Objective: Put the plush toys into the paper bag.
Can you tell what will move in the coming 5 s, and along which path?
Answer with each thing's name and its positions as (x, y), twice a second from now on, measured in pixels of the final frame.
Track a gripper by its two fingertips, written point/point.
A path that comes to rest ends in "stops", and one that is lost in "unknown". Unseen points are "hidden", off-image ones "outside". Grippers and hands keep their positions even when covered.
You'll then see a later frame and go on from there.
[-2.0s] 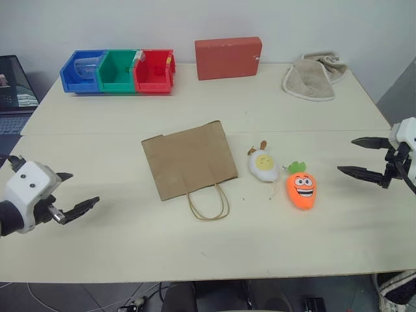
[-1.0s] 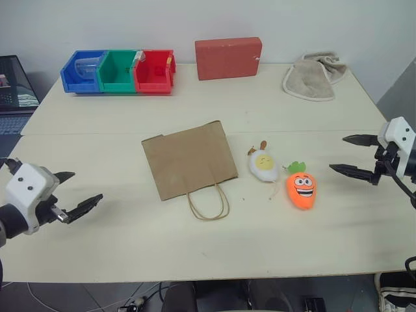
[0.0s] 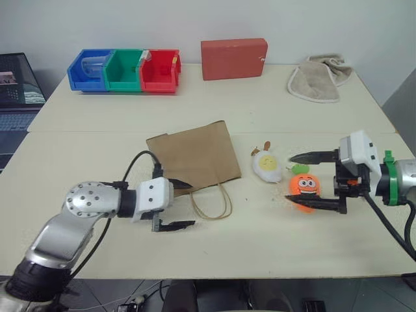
brown paper bag: (194, 159) (195, 159) (197, 156) (199, 153) (198, 150) (196, 140) (193, 130) (193, 135) (199, 140) stops
fried egg plush toy: (267, 165) (268, 165) (268, 165) (268, 165) (268, 165) (266, 165) (264, 165) (265, 164) (266, 164) (266, 163) (258, 162)
left gripper: (193, 187)/(195, 222) (211, 198)/(209, 216) (213, 189)/(212, 198) (215, 170)/(215, 176) (218, 154)/(218, 157) (208, 104)/(209, 106) (199, 53)/(199, 56) (202, 94)/(203, 98) (210, 125)/(210, 128) (212, 130)/(212, 132) (212, 130)/(212, 133)
right gripper: (289, 159)/(285, 196) (280, 174)/(276, 211) (253, 172)/(250, 200) (219, 170)/(218, 185) (188, 172)/(190, 176) (200, 168)/(201, 173) (211, 165)/(212, 169) (216, 159)/(217, 163) (248, 149)/(238, 169) (267, 156)/(258, 175) (261, 163)/(259, 171)

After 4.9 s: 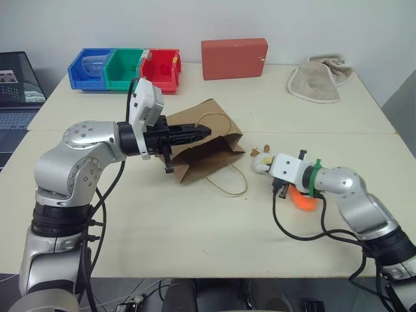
fried egg plush toy: (265, 162) (232, 162) (203, 154) (201, 156) stops
orange carrot plush toy: (304, 189) (302, 188) (306, 188) (306, 189) (306, 187) (301, 184) (273, 173) (251, 160) (229, 146) (221, 145) (220, 148)
left gripper: (211, 130)/(211, 133) (214, 131)/(214, 135) (216, 130)/(216, 133) (219, 131)/(219, 134) (220, 133)/(220, 135) (220, 134)/(220, 136) (220, 133)/(220, 135) (221, 131)/(221, 134) (222, 129)/(222, 133) (225, 127)/(225, 130) (224, 126)/(224, 129)
right gripper: (266, 164)/(265, 171) (238, 161)/(235, 170) (200, 148)/(194, 154) (239, 149)/(232, 175) (288, 166)/(282, 197) (305, 180)/(304, 196) (279, 170)/(279, 183) (260, 154)/(255, 173) (241, 137)/(230, 163) (242, 134)/(229, 167) (259, 165)/(246, 183)

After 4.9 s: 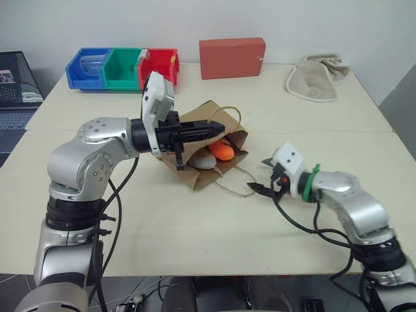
brown paper bag: (205, 144) (206, 144) (213, 143) (221, 142) (227, 142) (230, 141) (232, 141) (234, 142) (239, 147) (251, 159) (257, 164)
left gripper: (225, 127)/(225, 129) (223, 125)/(223, 128) (218, 110)/(222, 117) (213, 95)/(220, 106) (190, 83)/(204, 103) (186, 119)/(198, 140) (191, 133)/(203, 157) (203, 137)/(213, 153) (212, 141)/(216, 146) (223, 149)/(225, 152) (228, 153)/(229, 155)
right gripper: (261, 162)/(246, 183) (248, 178)/(246, 182) (262, 153)/(257, 158) (276, 127)/(268, 134) (304, 94)/(286, 106) (287, 118)/(277, 147) (281, 135)/(274, 172) (277, 137)/(269, 176) (289, 134)/(277, 172) (319, 138)/(302, 176) (331, 143)/(312, 181)

